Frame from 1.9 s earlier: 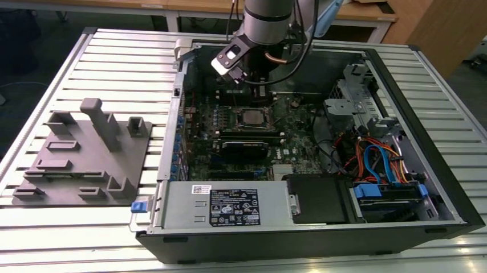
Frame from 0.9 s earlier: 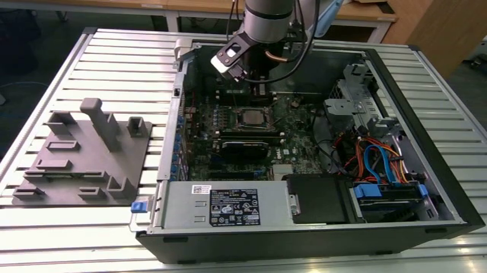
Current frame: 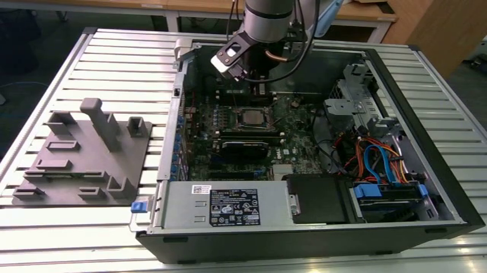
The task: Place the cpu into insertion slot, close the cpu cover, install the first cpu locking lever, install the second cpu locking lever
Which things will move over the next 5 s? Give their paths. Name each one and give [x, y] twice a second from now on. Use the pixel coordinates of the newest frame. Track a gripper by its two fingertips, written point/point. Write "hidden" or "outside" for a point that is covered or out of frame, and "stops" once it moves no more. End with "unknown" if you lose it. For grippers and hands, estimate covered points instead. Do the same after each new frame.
gripper: [252, 109]/[252, 109] [253, 107]/[253, 107] [253, 105]/[253, 105] [253, 103]/[253, 103] [253, 102]/[253, 102] [253, 102]/[253, 101] [254, 102]/[254, 101] [255, 102]/[255, 101] [258, 102]/[258, 102] stops

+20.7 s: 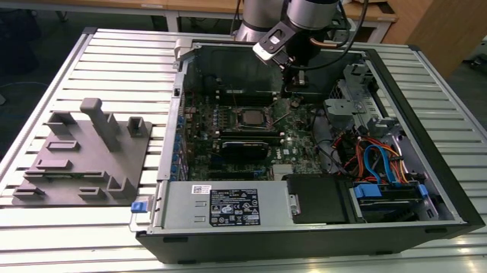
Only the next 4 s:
gripper: [283, 101]/[283, 101] [284, 101]/[284, 101] [285, 101]/[285, 101] [286, 101]/[286, 101] [287, 101]/[287, 101] [289, 102]/[289, 101] [292, 102]/[292, 102] stops

